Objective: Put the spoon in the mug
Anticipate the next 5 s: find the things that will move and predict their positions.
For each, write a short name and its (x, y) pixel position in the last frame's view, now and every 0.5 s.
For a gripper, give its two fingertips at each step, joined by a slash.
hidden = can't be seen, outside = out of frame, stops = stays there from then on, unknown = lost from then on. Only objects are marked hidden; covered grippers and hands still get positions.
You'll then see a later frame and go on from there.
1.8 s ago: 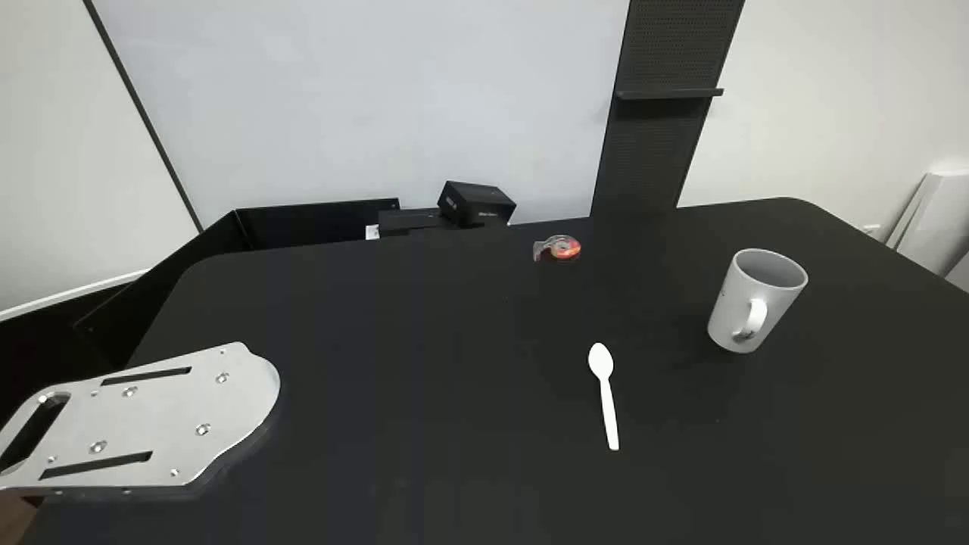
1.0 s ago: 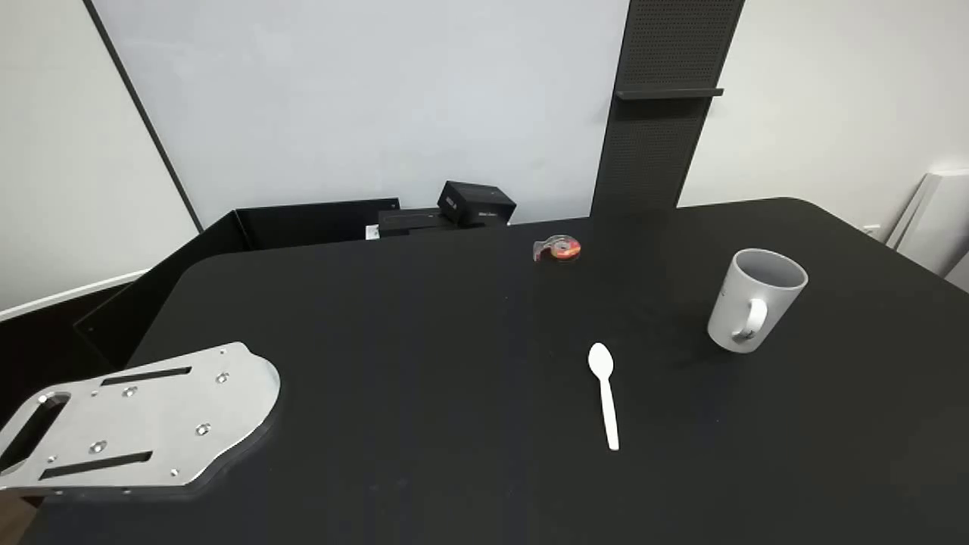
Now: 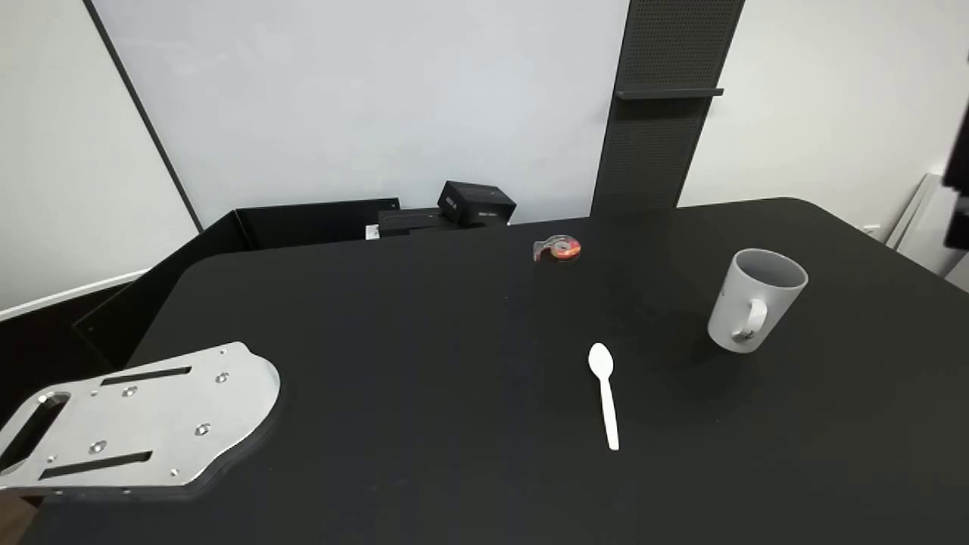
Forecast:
black robot gripper: outside outside outside (616, 327)/(697, 311) (606, 340)/(689, 330) (597, 349)/(682, 344) (590, 353)/(674, 352) (582, 357)/(667, 359) (571, 348)/(651, 352) (562, 345)/(638, 351) (561, 356)/(636, 363)

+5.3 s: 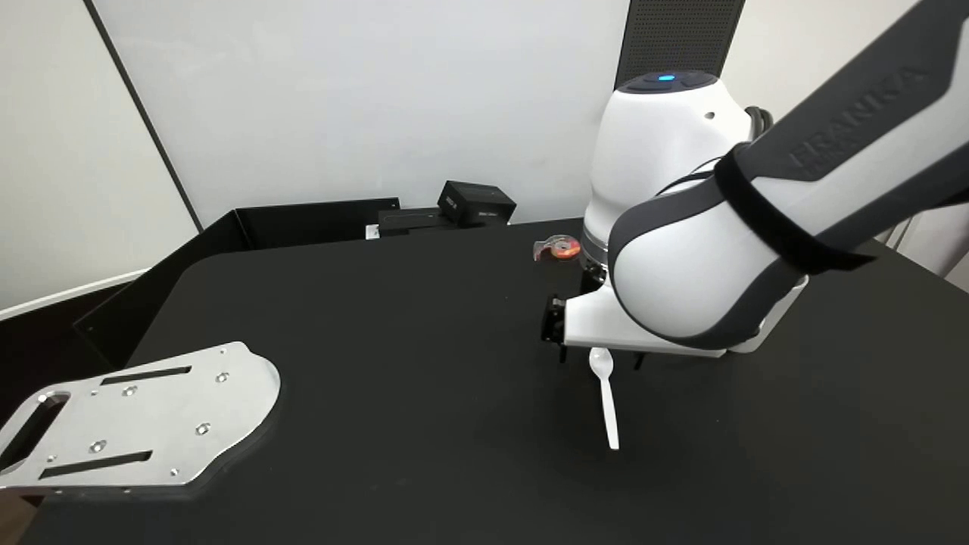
white plastic spoon: (606, 394) (606, 394) (606, 393) (606, 391) (615, 354) (649, 300) (684, 249) (727, 210) (762, 215) (784, 231) (774, 242)
black robot gripper: (562, 362)/(637, 369) (567, 373)/(636, 379) (575, 373)/(626, 378) (587, 367)/(613, 369) (597, 332)/(622, 333) (631, 280)/(656, 280) (666, 231)/(693, 231) (709, 188)/(736, 188) (743, 188)/(771, 188) (768, 200)/(795, 200) (757, 229)/(784, 231)

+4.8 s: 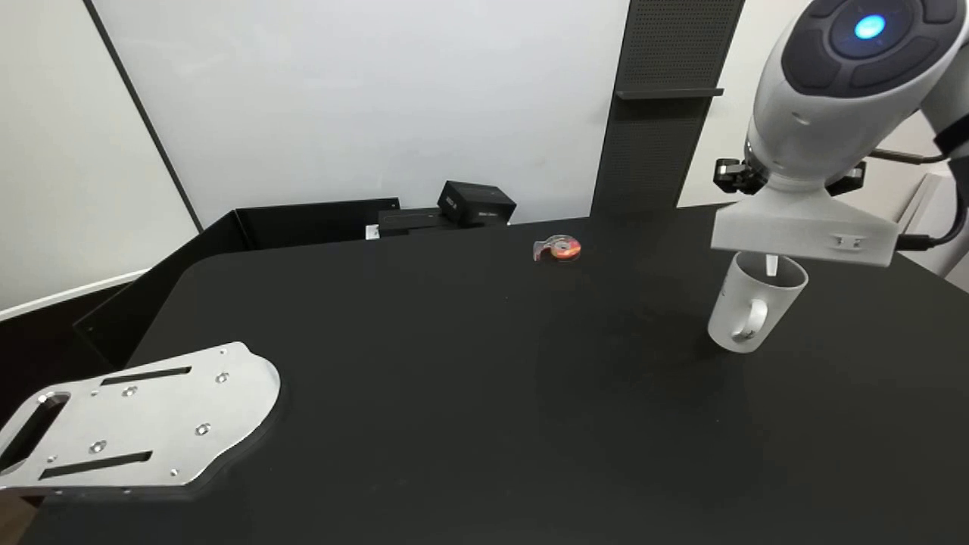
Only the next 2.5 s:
white plastic spoon: (774, 242) hidden hidden (745, 306) hidden hidden
black robot gripper: (763, 213)/(790, 215) (746, 249)/(776, 253) (718, 245)/(790, 253) (679, 254)/(773, 251) (655, 323)/(754, 302) (659, 386)/(737, 345)

